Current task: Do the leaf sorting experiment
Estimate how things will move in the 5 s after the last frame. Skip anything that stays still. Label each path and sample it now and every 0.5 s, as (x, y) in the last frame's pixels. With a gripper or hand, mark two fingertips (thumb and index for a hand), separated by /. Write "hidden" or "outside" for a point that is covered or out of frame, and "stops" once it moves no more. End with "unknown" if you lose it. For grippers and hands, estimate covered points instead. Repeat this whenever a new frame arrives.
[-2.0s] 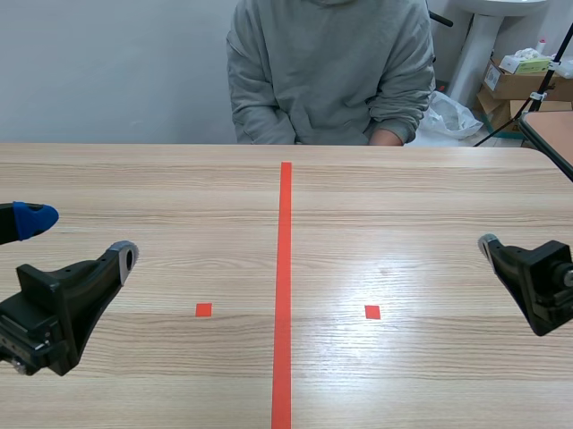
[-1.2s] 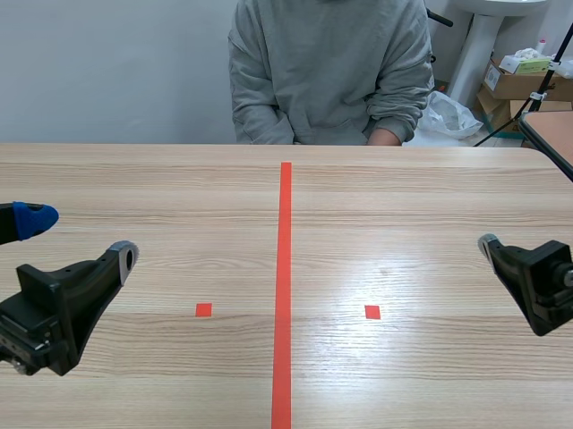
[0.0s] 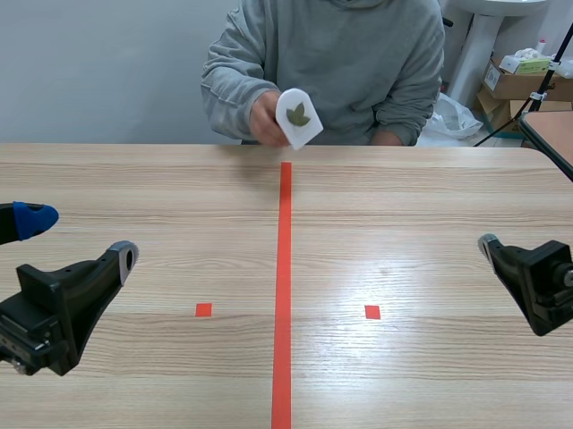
white card with three-lobed leaf: (299, 118) (278, 266) (280, 299) stops
hand on the left: (297, 114)/(290, 135) (289, 263)/(267, 274) (291, 291)/(269, 296) (296, 122)/(274, 121) (315, 143)/(298, 148) outside outside outside outside outside outside
robot's right gripper: (487, 241)/outside (487, 241)/outside (487, 241)/outside (487, 241)/outside (487, 241)/outside (487, 241)/outside (487, 241)/outside (487, 241)/outside (487, 241)/outside (489, 253)/outside (479, 235)/(544, 168)

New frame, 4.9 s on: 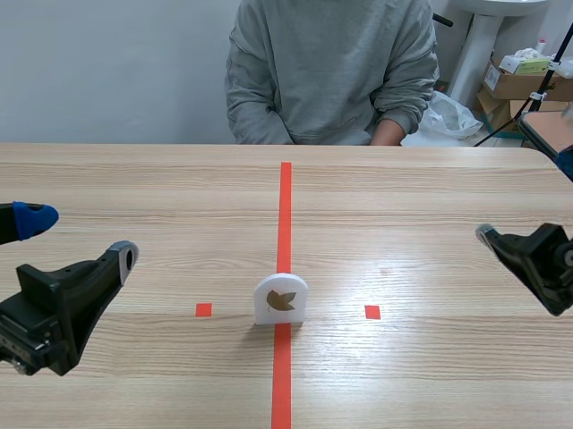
white card with three-lobed leaf: (280, 299) (280, 299) (280, 299) (280, 299) (281, 299) (282, 297) (288, 287) (317, 226) (404, 163) (542, 186) hidden
robot's right gripper: (484, 231)/(555, 164) (423, 265)/(467, 202) (342, 271)/(373, 209) (269, 313)/(293, 246) (270, 308)/(286, 267) (279, 299)/(284, 286) (280, 296)/(282, 292) (293, 234)/(295, 231) (404, 162)/(407, 161) (560, 179)/(564, 179) outside

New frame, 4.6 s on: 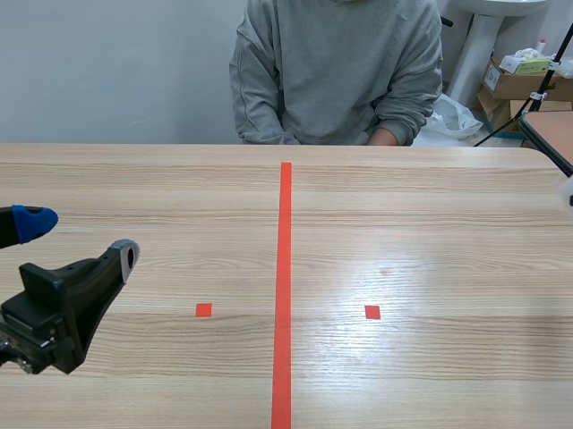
white card with three-lobed leaf: (569, 190) hidden hidden (571, 312) (569, 321) stops
robot's right gripper: outside outside outside outside outside (555, 288)/outside (557, 257)/outside (552, 165)/outside (413, 205)/(478, 158) (326, 209)/(389, 158) (322, 216)/(384, 163)

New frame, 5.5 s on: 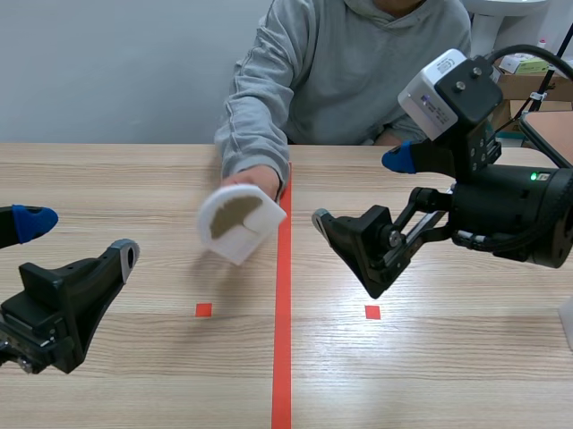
white card with ginkgo leaf: (240, 223) (276, 278) (284, 293) stops
hand on the left: (261, 210)/(235, 216) (299, 273)/(252, 276) (310, 286)/(251, 290) (313, 206)/(268, 205) (308, 106)/(310, 117) outside outside outside outside outside outside
robot's right gripper: (322, 216)/(384, 163) (324, 222)/(385, 169) (324, 222)/(385, 169) (324, 222)/(385, 169) (325, 223)/(386, 169) (326, 223)/(386, 168) (334, 243)/(382, 175) (339, 291)/(365, 226) (285, 313)/(309, 249) (253, 329)/(277, 261) (266, 308)/(275, 283)

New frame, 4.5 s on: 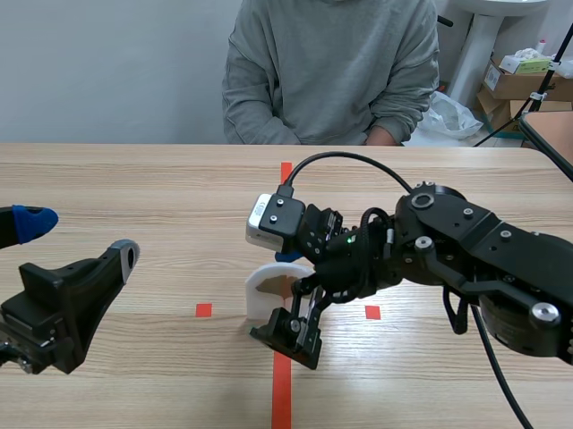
white card with three-lobed leaf: (569, 324) (569, 324) (569, 324) (569, 324) (569, 324) (569, 324) (569, 324) (570, 314) stops
white card with ginkgo leaf: (284, 293) (281, 295) (278, 296) (321, 287) (395, 270) (465, 262) (516, 290) (527, 297) stops
robot's right gripper: (253, 329)/(277, 261) (266, 308)/(275, 283) (269, 297)/(271, 293) (285, 248)/(289, 242) (378, 213)/(383, 211) (466, 243)/(472, 242) (522, 271)/(529, 272) (503, 269)/(548, 273) (492, 263)/(550, 270) (527, 187)/outside (484, 126)/(550, 93)

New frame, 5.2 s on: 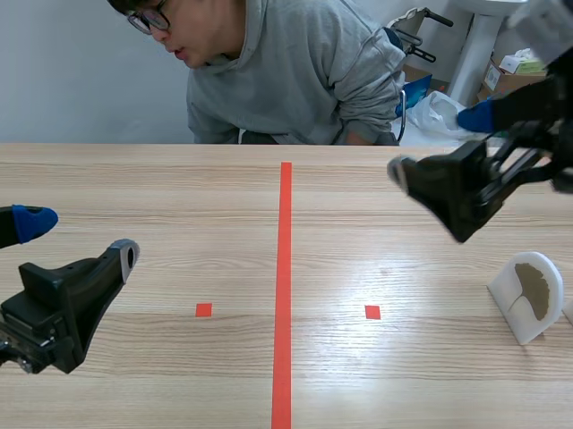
white card with fern leaf: hidden hidden hidden hidden hidden hidden (248, 72) (258, 138) (276, 250) (283, 294) (283, 294)
hand on the left: outside outside outside outside outside outside (248, 79)/(249, 90) (263, 141)/(253, 153) (289, 246)/(261, 258) (304, 210)/(283, 223) (307, 119)/(304, 131)
robot's right gripper: (401, 163)/(463, 119) (327, 200)/(386, 143) (339, 208)/(397, 147) (354, 170)/(425, 122) stops

